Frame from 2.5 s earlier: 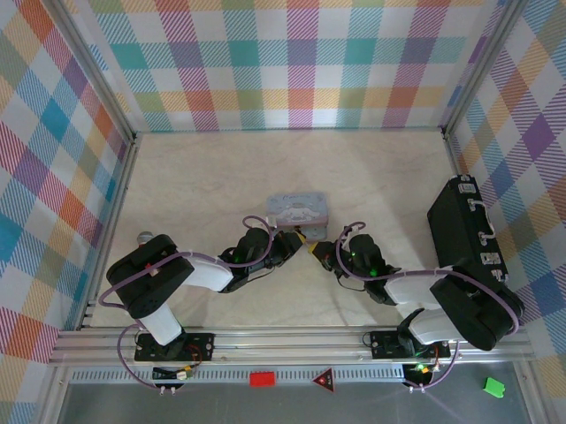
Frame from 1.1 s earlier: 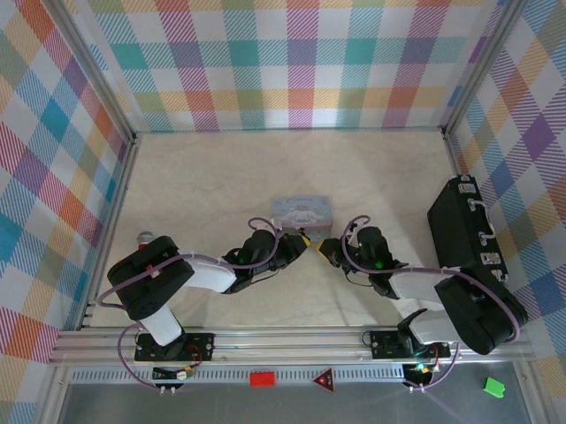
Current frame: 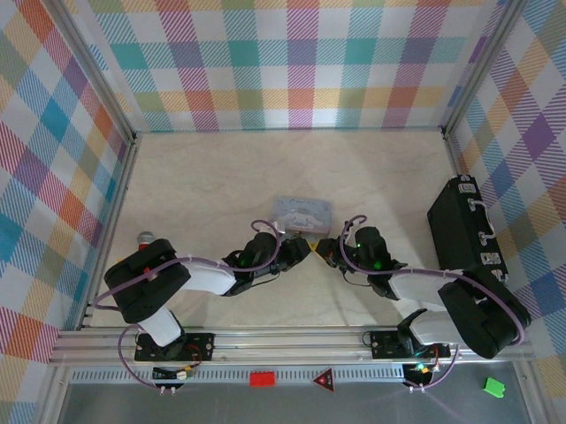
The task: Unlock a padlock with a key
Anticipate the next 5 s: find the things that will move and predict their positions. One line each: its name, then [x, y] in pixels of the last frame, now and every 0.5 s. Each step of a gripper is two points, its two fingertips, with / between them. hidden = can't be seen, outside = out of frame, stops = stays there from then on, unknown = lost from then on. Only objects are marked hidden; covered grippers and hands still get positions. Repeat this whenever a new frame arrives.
small black padlock: [305, 240] [303, 249] [300, 251] [300, 252] [299, 251] [298, 250] [296, 252] [292, 251] stops
small silver key on a ring: [312, 245] [309, 256] [305, 260] [305, 261] [303, 260] [302, 258] [300, 260] [295, 263] [292, 263] stops
robot's left gripper: [308, 248]/[313, 245] [306, 256]/[312, 251] [298, 252]/[303, 247] [298, 252]/[300, 250] [299, 252]/[301, 251] [299, 252]/[301, 251] [294, 255]/[296, 254] [290, 251]/[291, 250] [288, 250]/[290, 249] stops
robot's right gripper: [313, 245]/[313, 245] [311, 257]/[311, 257] [307, 262]/[307, 262] [309, 265]/[309, 265] [307, 264]/[307, 264] [303, 257]/[314, 261] [303, 267]/[318, 255] [295, 278]/[303, 264] [292, 270]/[299, 260] [293, 263]/[297, 259] [294, 259]/[295, 259]

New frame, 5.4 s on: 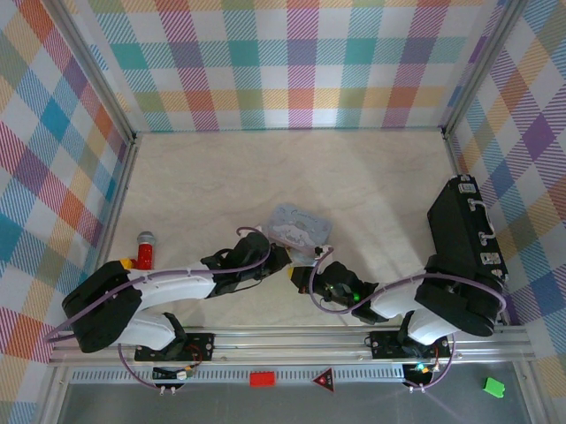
light blue tin box: [298, 231] [298, 231] [297, 231] [296, 229] [294, 229] [292, 229] [291, 229] [288, 229] [282, 230] stops
small black padlock: [288, 253] [289, 254] [290, 254] [288, 252] [285, 252] [282, 251] [278, 251] [274, 251] [268, 251] stops
small silver key on a ring: [290, 265] [293, 265] [296, 263] [293, 263] [290, 263] [286, 262] [283, 262] [278, 261] [269, 261] stops
robot's left gripper: [286, 253]/[288, 253] [284, 253]/[289, 251] [277, 254]/[290, 250] [276, 256]/[288, 252] [276, 251]/[284, 248] [279, 249]/[281, 248] [275, 248]/[277, 247] [265, 242]/[267, 241] stops
robot's right gripper: [293, 267]/[293, 267] [295, 267]/[295, 267] [301, 264]/[302, 264] [295, 264]/[295, 264] [289, 266]/[290, 266] [288, 265]/[293, 264] [279, 271]/[286, 265] [272, 267]/[278, 259] [269, 260]/[273, 256] [269, 259]/[274, 254] [273, 257]/[276, 254]

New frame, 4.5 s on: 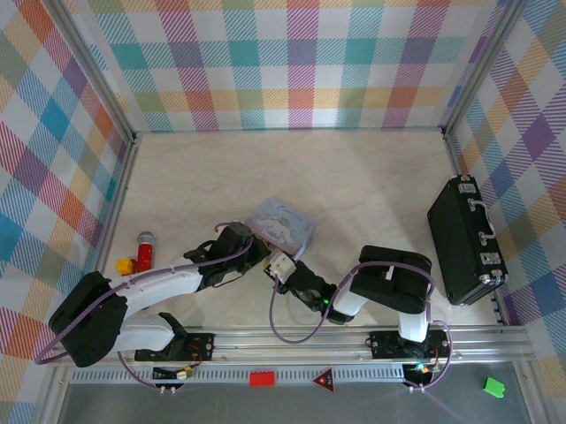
small black padlock: [268, 250] [269, 250] [271, 251] [273, 251] [276, 250] [279, 249] [280, 251] [278, 255] stops
small silver key on a ring: [268, 260] [270, 259] [272, 260] [275, 260] [279, 258] [283, 257] [286, 259] [283, 262] [281, 265] stops
robot's left gripper: [262, 245]/[264, 244] [262, 245]/[264, 244] [263, 245]/[265, 244] [268, 249]/[270, 248] [275, 246]/[276, 245] [275, 247]/[276, 247] [276, 250]/[277, 249] [274, 256]/[276, 255] stops
robot's right gripper: [269, 259]/[274, 254] [273, 257]/[276, 254] [274, 255]/[275, 254] [277, 258]/[278, 258] [286, 254]/[286, 254] [287, 257]/[288, 257] [288, 260]/[293, 257] [283, 261]/[288, 257] [281, 268]/[284, 264] stops

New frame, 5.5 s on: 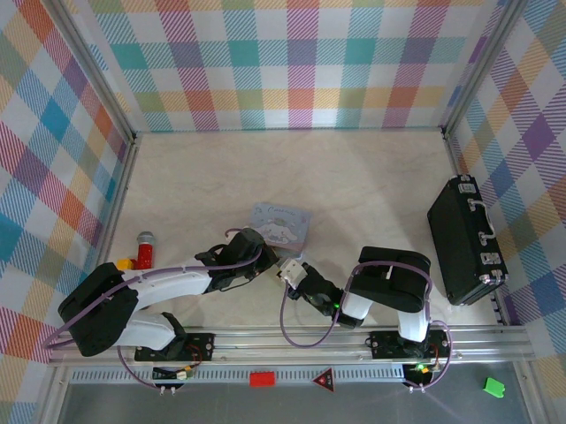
light blue tin box: [279, 229] [281, 226] [282, 224] [283, 223] [282, 223] [282, 223] [283, 222] [284, 220] [283, 219] stops
small black padlock: [276, 256] [278, 254] [280, 252] [281, 250] [281, 249] stops
small silver key on a ring: [279, 266] [279, 263] [283, 260] [287, 258] [288, 258] [290, 257] [287, 258] [284, 260] [281, 259] [278, 259] [276, 259]
robot's left gripper: [272, 254]/[274, 253] [274, 251]/[275, 250] [277, 249]/[278, 248] [279, 249]/[281, 248] [271, 253]/[284, 247] [233, 227]/[255, 220] [248, 216]/[267, 211] [249, 217]/[265, 210] [247, 219]/[263, 211] [244, 223]/[260, 214] [243, 227]/[258, 218]
robot's right gripper: [283, 263]/[284, 262] [283, 260]/[283, 260] [286, 257]/[286, 257] [288, 256]/[288, 256] [289, 255]/[290, 255] [293, 257]/[294, 256] [289, 255]/[289, 255] [287, 257]/[296, 254] [280, 252]/[291, 249] [276, 247]/[284, 245] [279, 244]/[281, 244]

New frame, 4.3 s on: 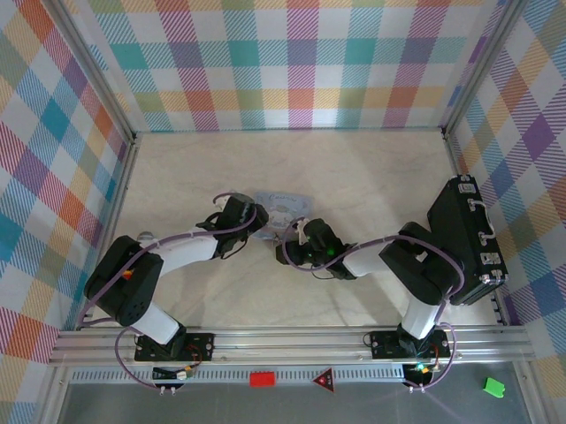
small black padlock: [279, 246] [279, 246] [281, 246] [284, 245] [287, 240] [311, 245] [319, 265] [323, 271] [326, 278] [329, 283] [329, 283]
small silver key on a ring: [279, 259] [276, 260] [276, 259] [278, 254] [282, 246] [306, 252] [317, 277] [319, 282] [321, 286] stops
robot's left gripper: [246, 221]/[261, 212] [243, 224]/[259, 215] [245, 231]/[260, 221] [251, 236]/[266, 226] [251, 236]/[266, 225] [233, 232]/[258, 223] [204, 242]/[234, 238] [197, 244]/[228, 240] [195, 244]/[226, 240] [167, 230]/[201, 219] [164, 216]/[195, 209]
robot's right gripper: [277, 250]/[288, 247] [276, 245]/[279, 244] [282, 244]/[283, 245] [287, 240]/[288, 241] [294, 233]/[295, 234] [315, 235]/[317, 236] [320, 260]/[322, 259] [325, 270]/[327, 270] [329, 275]/[339, 273] [336, 240]/[364, 233] [364, 210]/[396, 205]

